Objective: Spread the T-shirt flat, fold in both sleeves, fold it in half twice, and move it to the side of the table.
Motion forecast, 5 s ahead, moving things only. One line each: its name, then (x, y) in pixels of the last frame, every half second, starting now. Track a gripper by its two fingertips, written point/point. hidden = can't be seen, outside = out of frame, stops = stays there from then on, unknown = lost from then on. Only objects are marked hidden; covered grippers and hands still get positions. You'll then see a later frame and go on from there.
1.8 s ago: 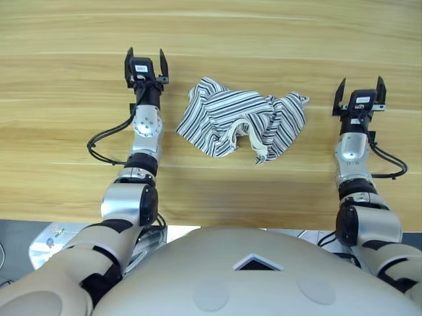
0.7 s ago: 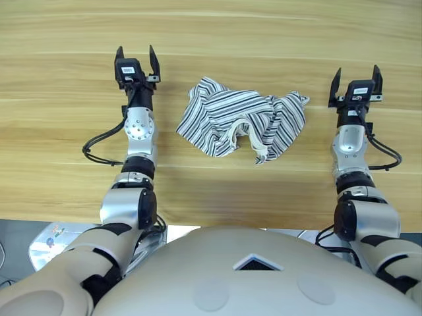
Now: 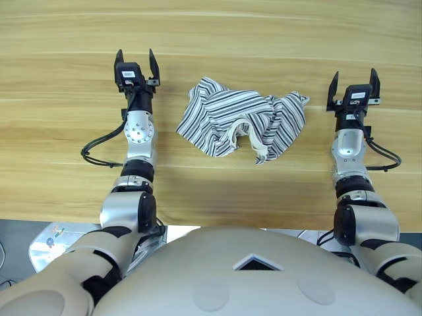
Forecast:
left gripper: (121, 49)/(150, 48) (146, 80)/(176, 97) (170, 106)/(185, 126) (190, 127)/(194, 149) (195, 128)/(199, 150) (200, 129)/(204, 152) (202, 130)/(207, 152) (195, 129)/(202, 151) (190, 129)/(197, 150) (196, 130)/(194, 150) (208, 123)/(203, 143)
right gripper: (338, 71)/(373, 68) (330, 104)/(367, 90) (299, 135)/(324, 117) (274, 159)/(289, 138) (275, 155)/(285, 140) (276, 152)/(281, 142) (277, 149)/(278, 143) (277, 148)/(278, 143) (277, 148)/(278, 142) (276, 148)/(277, 143) (273, 149)/(274, 144)

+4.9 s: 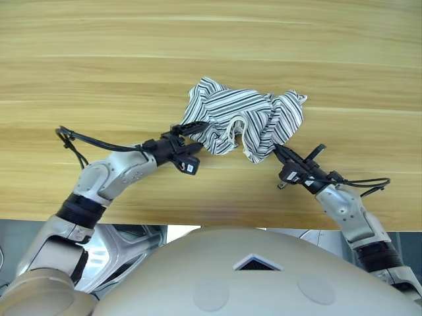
striped T-shirt: (241, 119) (241, 119) (241, 119) (240, 119) (240, 135) (238, 125) (241, 19) (256, 50) (230, 118) (229, 118) (227, 117)
left gripper: (209, 123)/(203, 144) (206, 123)/(202, 138) (203, 123)/(202, 132) (198, 124)/(198, 128) (167, 133)/(167, 137) (138, 142)/(139, 146) outside outside (148, 162)/(154, 167) (117, 140)/(136, 149) (90, 89)/(121, 97)
right gripper: (273, 149)/(274, 144) (273, 150)/(275, 145) (273, 150)/(275, 145) (275, 152)/(276, 147) (314, 149)/(316, 143) (353, 146)/(355, 139) outside outside (307, 167)/(310, 160) (305, 150)/(312, 140) (267, 106)/(274, 93)

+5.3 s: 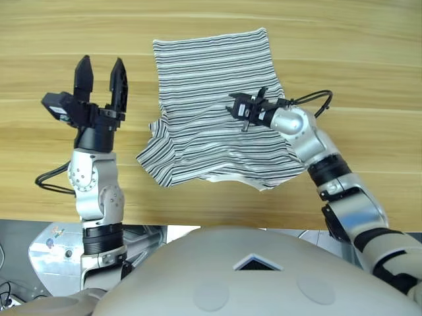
striped T-shirt: (224, 116) (263, 78) (263, 80) (263, 80) (264, 79) (259, 81) (253, 83) (248, 90) (244, 100) (239, 110) (237, 114)
left gripper: (88, 55)/(119, 57) (123, 68)/(154, 75) (177, 59)/(201, 81) (194, 85)/(214, 104) (179, 88)/(196, 108) (170, 90)/(188, 109) (161, 92)/(180, 111) (146, 87)/(169, 102) (127, 77)/(155, 88) (109, 66)/(141, 73) (82, 98)/(114, 114)
right gripper: (226, 107)/(229, 95) (262, 74)/(267, 65) (342, 25)/(362, 12) (353, 32)/(373, 22) (340, 24)/(359, 13) (314, 54)/(331, 43) (288, 85)/(303, 73) (268, 106)/(280, 95) (250, 120)/(260, 110) (233, 135)/(241, 125) (252, 102)/(267, 88)

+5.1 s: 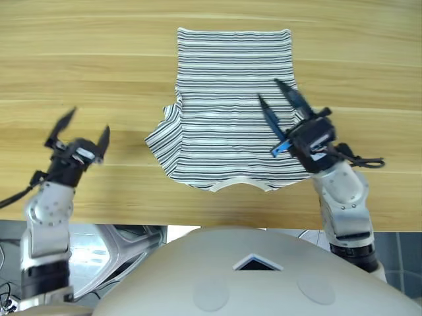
left gripper: (76, 107)/(108, 125) (146, 134)/(153, 153) (148, 128)/(151, 143) (152, 135)/(152, 140) (149, 123)/(150, 128) (183, 130)/(183, 136) (188, 141)/(189, 153) (184, 116)/(194, 134) (182, 99)/(198, 118) (184, 99)/(200, 118) (186, 102)/(202, 120)
right gripper: (258, 93)/(275, 78) (392, 36)/(418, 28) (397, 47)/(421, 40) (394, 49)/(419, 42) (387, 55)/(411, 49) (378, 57)/(401, 51) (374, 54)/(397, 47) (347, 121)/(359, 112) (322, 155)/(326, 144) (314, 145)/(316, 134) (313, 138)/(314, 129)

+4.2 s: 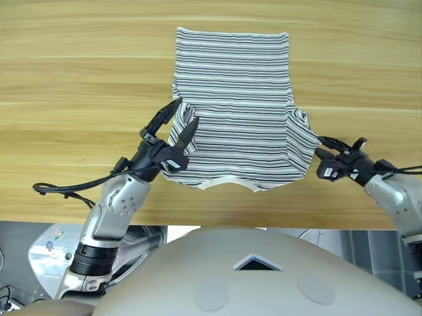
left gripper: (182, 97)/(198, 117) (185, 100)/(200, 119) (187, 103)/(202, 121) (190, 105)/(204, 124) (190, 106)/(206, 124) (191, 106)/(207, 124) (171, 98)/(188, 115) (151, 131)/(160, 148) (159, 156)/(159, 173) (170, 159)/(168, 174) (175, 166)/(173, 177)
right gripper: (315, 149)/(317, 137) (314, 142)/(315, 132) (313, 135)/(313, 127) (312, 128)/(311, 122) (285, 145)/(283, 139) (274, 151)/(274, 142) (275, 140)/(282, 126) (301, 154)/(308, 139) (306, 174)/(309, 159) (298, 177)/(298, 163) (298, 176)/(297, 165)

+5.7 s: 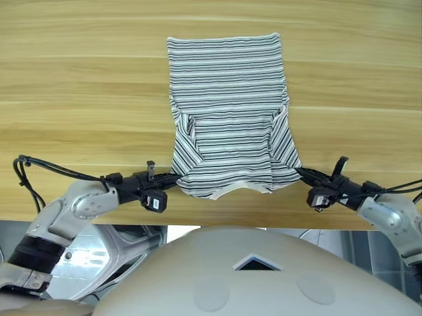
striped T-shirt: (231, 116) (232, 111) (232, 107) (231, 92) (229, 90) (229, 90) (229, 90) (231, 93) (268, 130) (305, 117) (313, 116)
left gripper: (182, 175)/(179, 180) (174, 145)/(174, 151) (167, 114)/(168, 121) (154, 63)/(158, 69) (162, 52)/(172, 62) (104, 20)/(142, 20) (86, 34)/(121, 26) (96, 13)/(136, 6) (107, 18)/(148, 14) (157, 39)/(192, 58) (193, 59)/(219, 89)
right gripper: (298, 174)/(295, 169) (301, 144)/(299, 136) (305, 113)/(304, 103) (299, 61)/(302, 53) (282, 53)/(296, 39) (278, 39)/(310, 20) (216, 95)/(239, 75) (222, 97)/(245, 80) (266, 139)/(290, 120) (272, 100)/(302, 78) (277, 52)/(314, 31)

